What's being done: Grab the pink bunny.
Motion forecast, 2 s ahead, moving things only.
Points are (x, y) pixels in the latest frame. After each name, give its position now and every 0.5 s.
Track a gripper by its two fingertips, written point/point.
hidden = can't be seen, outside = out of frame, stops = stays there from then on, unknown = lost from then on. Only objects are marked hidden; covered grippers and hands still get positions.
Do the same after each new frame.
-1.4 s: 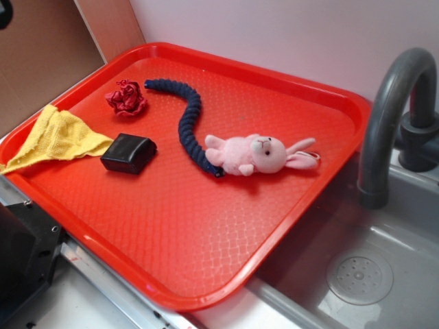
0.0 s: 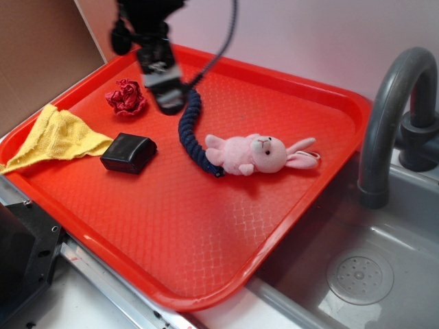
pink plush bunny: (257, 155) (257, 155) (256, 157) (253, 158) (247, 154)
robot's right gripper: (171, 58)/(182, 95) (245, 97)/(253, 133) (273, 141)/(273, 181) (277, 156)/(278, 187) (235, 109)/(242, 132)

